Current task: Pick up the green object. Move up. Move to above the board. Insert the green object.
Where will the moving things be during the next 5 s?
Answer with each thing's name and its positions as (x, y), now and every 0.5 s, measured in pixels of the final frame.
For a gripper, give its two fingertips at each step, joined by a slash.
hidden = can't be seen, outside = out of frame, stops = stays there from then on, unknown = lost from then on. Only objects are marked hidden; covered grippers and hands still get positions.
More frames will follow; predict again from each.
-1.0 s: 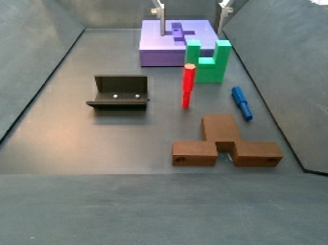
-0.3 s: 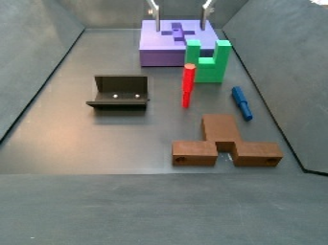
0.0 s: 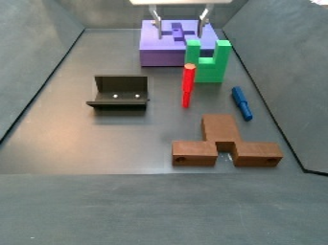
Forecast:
green U-shaped block: (207, 62) (207, 62) (207, 62) (205, 61) (205, 62) (204, 63) (207, 60) (210, 35) (216, 1) hidden hidden
gripper: (160, 37)/(196, 36) (169, 41)/(204, 40) (171, 49)/(204, 48) (181, 55)/(196, 54) (181, 56)/(196, 55) (179, 56)/(194, 55) (180, 57)/(195, 56) (182, 29)/(198, 29) outside outside outside

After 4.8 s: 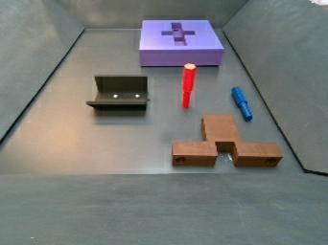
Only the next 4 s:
green U-shaped block: hidden hidden hidden (180, 8) (179, 12) (178, 16) (180, 16) (181, 17) (181, 22)
gripper: outside outside outside outside (158, 6)/(170, 7) (158, 7)/(170, 7) (160, 8)/(172, 8) (162, 7)/(174, 8) (162, 11)/(174, 12)

